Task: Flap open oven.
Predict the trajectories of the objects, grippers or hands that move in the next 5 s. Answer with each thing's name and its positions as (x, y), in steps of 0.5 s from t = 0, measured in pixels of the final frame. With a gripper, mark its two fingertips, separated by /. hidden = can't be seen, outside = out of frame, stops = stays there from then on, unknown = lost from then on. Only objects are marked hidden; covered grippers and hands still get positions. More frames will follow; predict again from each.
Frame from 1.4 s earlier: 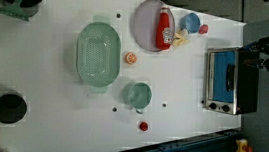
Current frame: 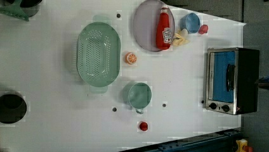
blue oven door: (223, 77) (223, 77) (223, 77) (223, 77) (223, 77) (223, 77) (223, 77) (221, 77) (215, 76) (206, 76) (201, 76)
black robot gripper: (256, 84)/(255, 82) (254, 86)/(254, 84) (255, 82)/(254, 81) (244, 82)/(244, 80) (232, 82)/(232, 80) (230, 81)/(230, 79) (230, 81)/(230, 79) (224, 78)/(224, 76) (213, 78)/(213, 76) (199, 79)/(199, 77) (194, 78)/(194, 76)

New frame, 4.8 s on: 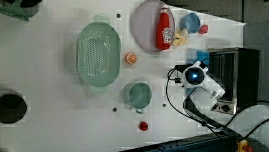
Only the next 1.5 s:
black robot gripper: (190, 80)/(190, 78) (200, 75)/(200, 73) (209, 70)/(210, 68) (214, 68)/(215, 65)

